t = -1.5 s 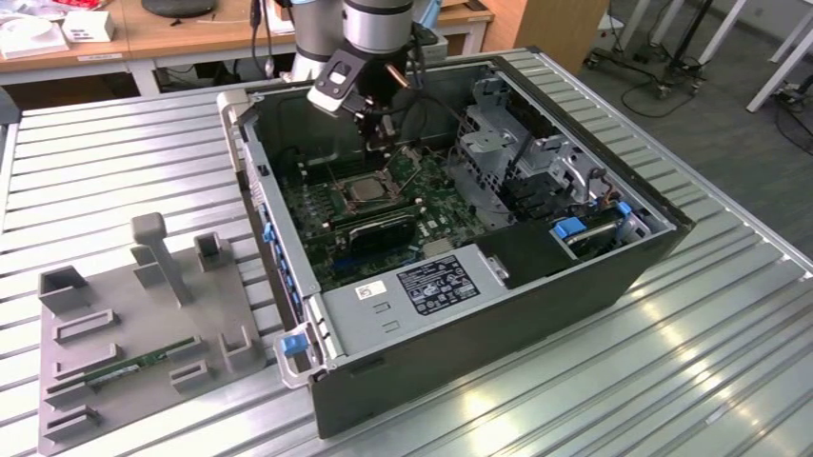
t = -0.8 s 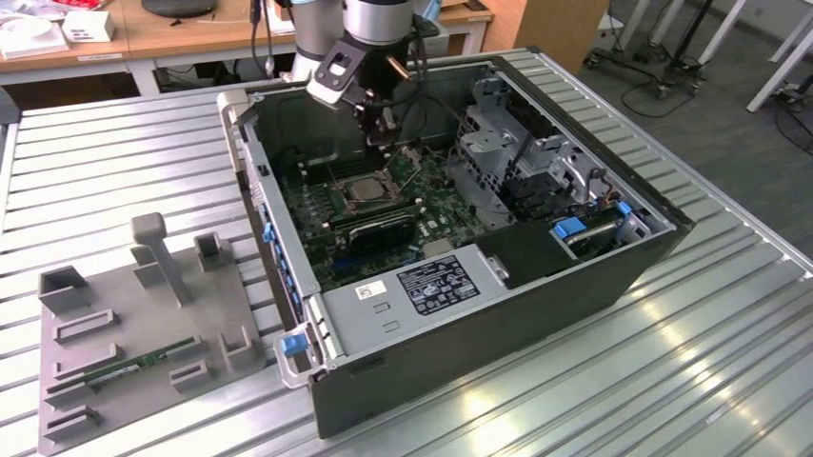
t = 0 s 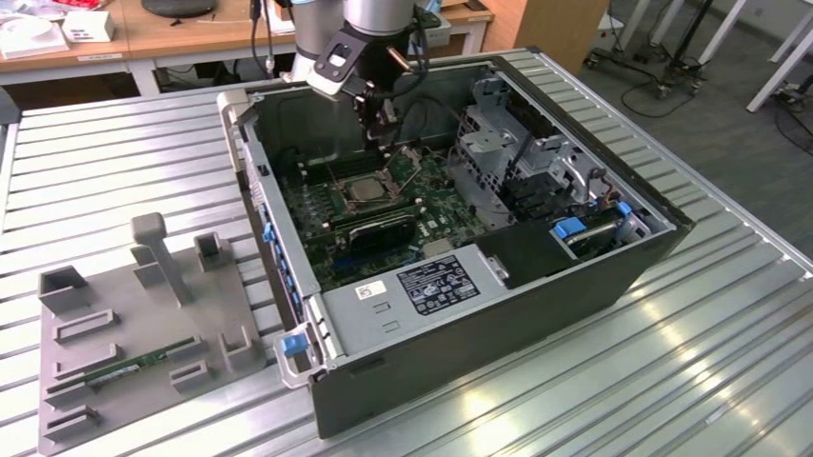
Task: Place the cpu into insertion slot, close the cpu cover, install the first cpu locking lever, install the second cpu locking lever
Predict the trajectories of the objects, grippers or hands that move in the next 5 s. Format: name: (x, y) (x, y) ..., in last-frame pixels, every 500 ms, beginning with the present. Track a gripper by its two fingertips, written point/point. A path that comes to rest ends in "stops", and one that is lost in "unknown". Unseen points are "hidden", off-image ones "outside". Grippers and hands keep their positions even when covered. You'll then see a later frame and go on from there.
gripper: (372, 152)/(372, 151) (372, 152)/(372, 151) (373, 151)/(373, 151) (376, 151)/(376, 150) (380, 150)/(380, 150) (385, 149)/(384, 149) (390, 148)/(389, 147) (392, 147)/(392, 147) (393, 147)/(393, 147) (397, 146)/(397, 146) (403, 145)/(403, 145)

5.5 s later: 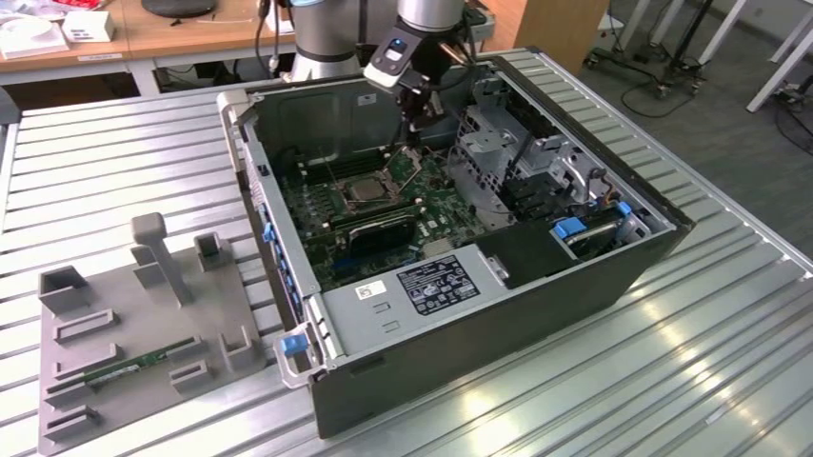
gripper: (410, 143)/(410, 143) (418, 142)/(418, 142) (426, 141)/(426, 140) (428, 142)/(428, 142) (427, 147)/(427, 147) (427, 151)/(426, 151) (426, 153)/(426, 153) stops

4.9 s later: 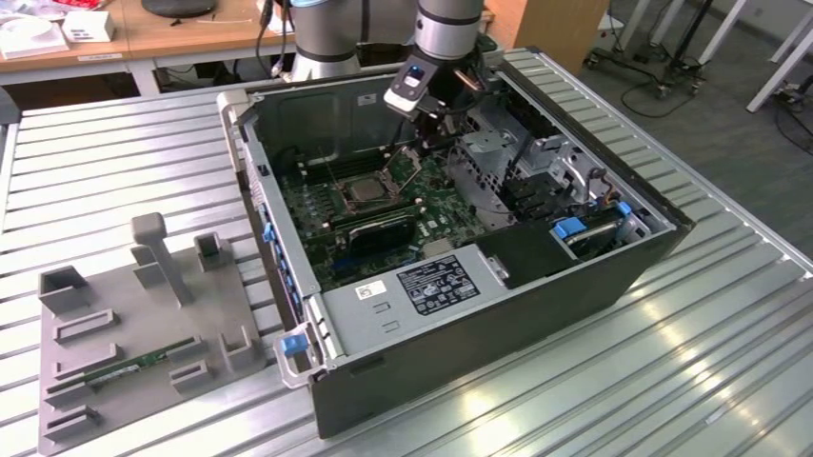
metal CPU socket cover: (401, 169) (399, 169) (396, 168) (391, 168) (386, 169) (376, 180) (367, 190) stops
gripper: (424, 157)/(424, 157) (419, 159)/(419, 159) (412, 161)/(412, 160) (405, 162)/(405, 162) (398, 165)/(397, 164) (389, 167)/(389, 167) stops

